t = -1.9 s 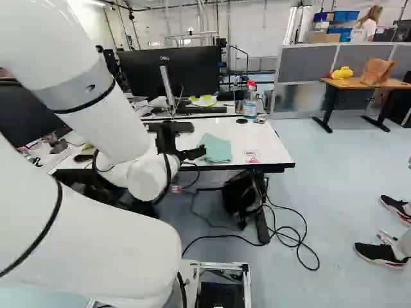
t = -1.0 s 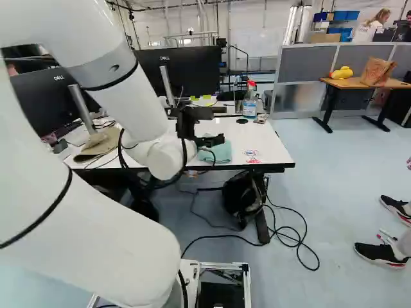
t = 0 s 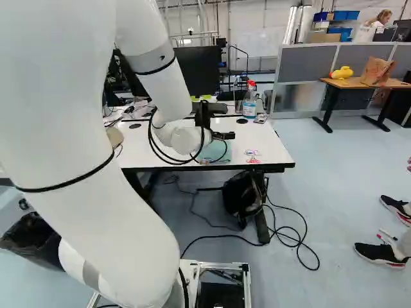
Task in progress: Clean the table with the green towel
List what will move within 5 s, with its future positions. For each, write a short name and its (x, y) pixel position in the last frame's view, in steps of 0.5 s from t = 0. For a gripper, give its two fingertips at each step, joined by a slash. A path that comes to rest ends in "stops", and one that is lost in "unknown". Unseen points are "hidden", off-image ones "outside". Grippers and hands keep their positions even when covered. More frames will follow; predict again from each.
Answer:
green towel: (215, 148) (215, 148) (215, 148) (215, 148) (216, 147) (218, 144) (226, 138) (236, 137) (245, 137) (251, 138) (251, 135)
black gripper: (234, 137)/(232, 133) (234, 144)/(232, 141) (232, 149)/(230, 145) (226, 148)/(224, 145) (222, 146)/(220, 143) (224, 140)/(222, 137) (231, 135)/(229, 132) (241, 135)/(239, 132) (250, 135)/(249, 132) (256, 134)/(254, 132) (256, 132)/(254, 129)

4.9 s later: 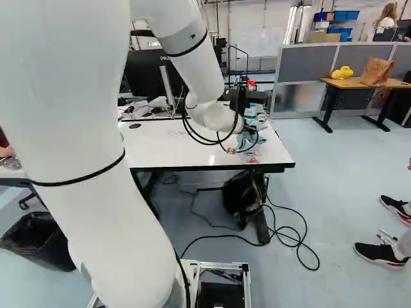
green towel: (251, 136) (250, 132) (246, 144) (241, 155) (238, 158) (241, 159) (247, 159) (253, 158) stops
black gripper: (256, 132)/(254, 130) (255, 129)/(253, 126) (250, 139)/(248, 137) (245, 148)/(242, 147) (243, 153)/(240, 151) (246, 153)/(243, 152) (252, 153)/(249, 152) (258, 153)/(255, 152) stops

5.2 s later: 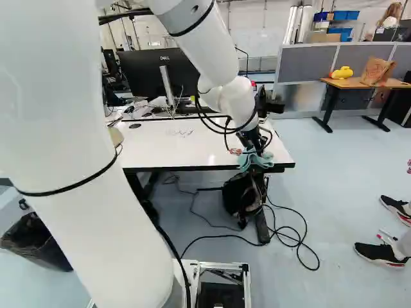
green towel: (256, 159) (256, 160) (256, 162) (257, 160) (259, 155) (255, 151) (250, 153) (251, 160) (258, 164) (265, 160) (263, 153)
black gripper: (261, 155)/(258, 153) (261, 156)/(258, 155) (261, 157)/(258, 156) (262, 155)/(259, 153) (264, 149)/(261, 148) (260, 145)/(257, 144) (256, 148)/(252, 147) (256, 155)/(253, 154) (264, 159)/(261, 158) (270, 154)/(267, 153) (268, 147)/(265, 146)

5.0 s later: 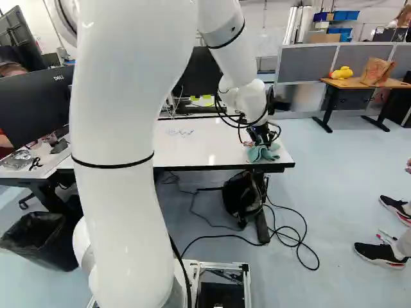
green towel: (263, 153) (257, 149) (249, 151) (242, 154) (242, 161) (249, 166) (255, 165) (247, 158) (236, 157) (225, 157) (219, 157)
black gripper: (268, 147)/(265, 146) (262, 142)/(259, 141) (253, 145)/(250, 144) (247, 150)/(244, 148) (246, 156)/(243, 155) (254, 161)/(251, 160) (261, 160)/(258, 158) (252, 152)/(249, 151) (241, 151)/(238, 150) (230, 151)/(227, 150) (223, 151)/(219, 150)

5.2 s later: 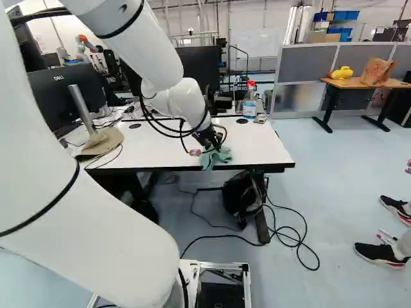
green towel: (216, 157) (216, 156) (216, 150) (212, 139) (206, 133) (199, 130) (192, 126) (186, 123) (184, 123) (184, 124) (185, 130)
black gripper: (220, 151)/(216, 150) (220, 150)/(216, 148) (219, 143)/(216, 142) (215, 132)/(212, 131) (209, 126)/(206, 124) (201, 122)/(198, 121) (195, 119)/(191, 117) (189, 116)/(186, 115) (186, 116)/(182, 114) (186, 117)/(183, 115) (188, 122)/(184, 121)

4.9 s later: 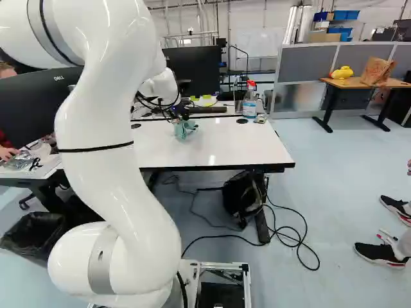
green towel: (185, 129) (185, 134) (185, 135) (185, 136) (187, 134) (190, 132) (191, 130) (186, 129) (179, 129) (173, 131) (170, 134)
black gripper: (187, 121)/(184, 120) (188, 127)/(185, 126) (189, 129)/(186, 128) (189, 130)/(186, 128) (192, 128)/(188, 127) (194, 126)/(191, 125) (196, 124)/(192, 123) (190, 123)/(186, 122) (182, 124)/(179, 122) (176, 125)/(173, 124) (173, 128)/(170, 127)

